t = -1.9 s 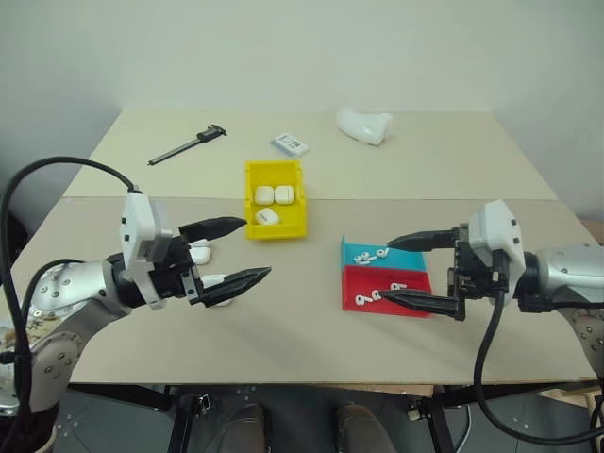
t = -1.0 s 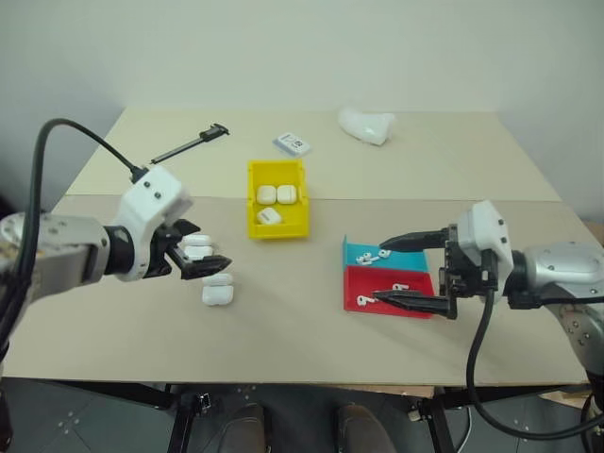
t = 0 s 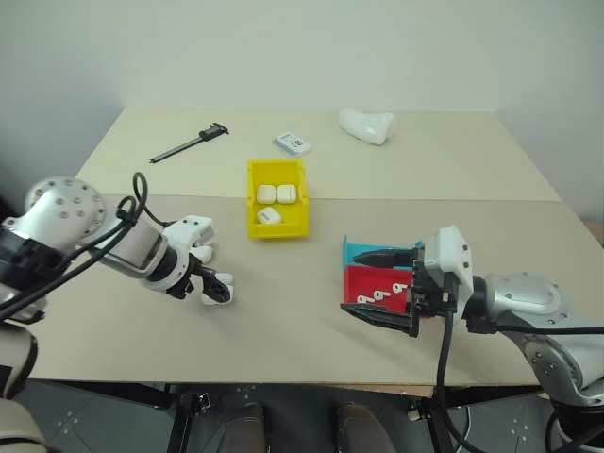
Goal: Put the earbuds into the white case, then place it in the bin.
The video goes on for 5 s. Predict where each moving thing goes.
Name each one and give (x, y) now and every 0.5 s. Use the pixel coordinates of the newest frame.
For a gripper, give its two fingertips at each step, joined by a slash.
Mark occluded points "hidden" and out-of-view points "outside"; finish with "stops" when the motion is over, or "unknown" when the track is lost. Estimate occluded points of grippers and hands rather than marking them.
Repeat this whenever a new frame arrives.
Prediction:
white earbud charging case: (217, 290) (217, 290) (214, 289) (213, 288) (211, 287) (210, 286) (205, 259) (201, 231) (210, 200) (279, 217) (348, 234)
left gripper: (199, 277)/(229, 300) (199, 283)/(232, 299) (197, 287)/(231, 297) (197, 288)/(231, 299) (197, 288)/(231, 301) (196, 288)/(231, 301) (201, 259)/(229, 272) (206, 231)/(227, 244) (215, 196)/(238, 210) (293, 207)/(301, 240) (371, 217)/(363, 270)
right gripper: (352, 260)/(340, 306) (348, 261)/(334, 309) (345, 267)/(330, 311) (345, 270)/(331, 314) (345, 272)/(331, 318) (345, 275)/(331, 320) (348, 275)/(334, 319) (351, 275)/(337, 318) (361, 267)/(345, 311) (381, 250)/(367, 294) (402, 233)/(389, 277)

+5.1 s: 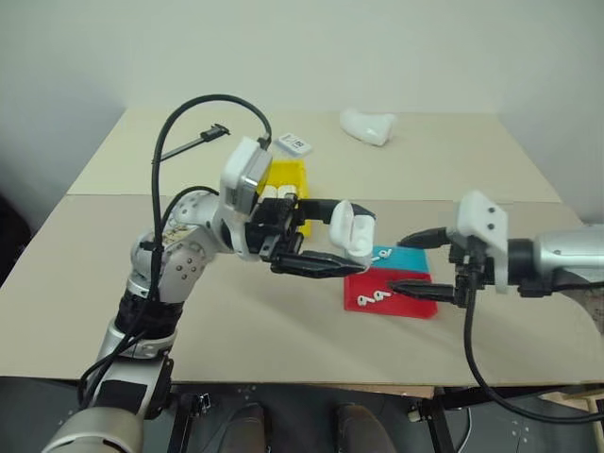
white earbud charging case: (352, 232) (358, 237) (355, 238) (356, 240) (357, 242) (354, 238) (361, 243) (365, 241) (367, 243) (363, 233) (355, 228)
white earbud: hidden (398, 287) (398, 287) (399, 288) (400, 289) (397, 267) (415, 175) (377, 210) (375, 223) (372, 224) (362, 218)
left gripper: (376, 216)/(367, 268) (381, 221)/(372, 276) (378, 221)/(369, 276) (379, 222)/(370, 277) (380, 223)/(372, 279) (377, 220)/(369, 276) (383, 226)/(374, 277) (382, 225)/(376, 275) (384, 226)/(379, 277) (382, 218)/(376, 268) (373, 211)/(369, 263)
right gripper: (396, 243)/(387, 284) (391, 269)/(394, 290) (396, 277)/(395, 294) (398, 281)/(397, 294) (399, 285)/(398, 293) (394, 261)/(392, 271) (415, 160)/(409, 172) (376, 198)/(369, 210) (374, 210)/(366, 225) (383, 203)/(373, 242) (395, 192)/(388, 226)

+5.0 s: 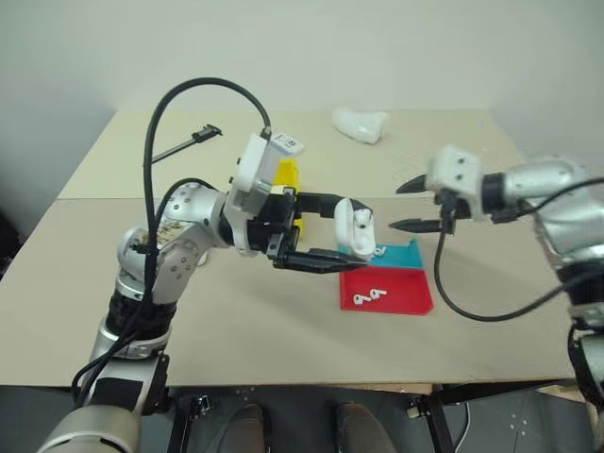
white earbud charging case: (355, 228) (333, 221) (330, 220) (327, 220) (326, 222) (325, 221) (327, 221) (335, 223) (348, 228) (360, 232) (366, 236)
white earbud: (362, 218) (340, 210) (336, 209) (332, 209) (331, 210) (330, 210) (333, 210) (341, 210) (355, 217) (366, 221) (373, 225)
white earbud: (382, 253) (382, 253) hidden hidden hidden hidden hidden (394, 215) (403, 197) (383, 214) (378, 237)
left gripper: (373, 211)/(369, 263) (349, 203)/(349, 253) (344, 202)/(347, 253) (342, 202)/(344, 253) (340, 203)/(344, 254) (338, 203)/(343, 254) (341, 202)/(345, 254) (350, 204)/(352, 254) (365, 211)/(364, 260) (376, 217)/(374, 263) (382, 222)/(380, 266)
right gripper: (395, 192)/(388, 226) (377, 229)/(393, 247) (373, 241)/(389, 257) (371, 244)/(384, 258) (371, 245)/(383, 258) (372, 247)/(382, 257) (379, 240)/(383, 247) (391, 214)/(390, 226) (406, 187)/(401, 200) (388, 204)/(380, 217) (378, 217)/(371, 230)

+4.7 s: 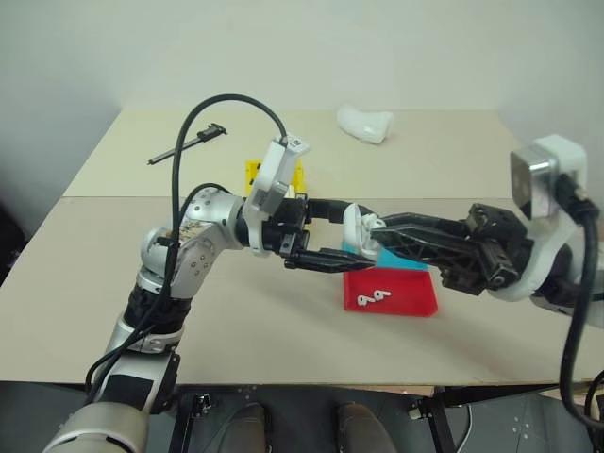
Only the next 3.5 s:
white earbud charging case: (362, 232) (369, 238) (375, 244) (376, 242) (367, 230) (292, 171) (285, 198) (285, 210)
white earbud: (369, 222) (375, 228) (381, 233) (385, 237) hidden hidden hidden hidden
white earbud: (376, 231) (380, 241) (384, 251) (387, 257) hidden hidden hidden hidden
left gripper: (379, 218)/(377, 263) (384, 224)/(382, 268) (388, 230)/(387, 273) (385, 227)/(387, 270) (372, 210)/(377, 253) (277, 158)/(308, 176) (259, 174)/(294, 181) (237, 185)/(266, 219)
right gripper: (378, 219)/(370, 233) (377, 216)/(371, 228) (376, 213)/(372, 222) (376, 218)/(373, 225) (376, 236)/(374, 242) (370, 220)/(369, 225) (358, 225)/(357, 230) (371, 240)/(370, 244)

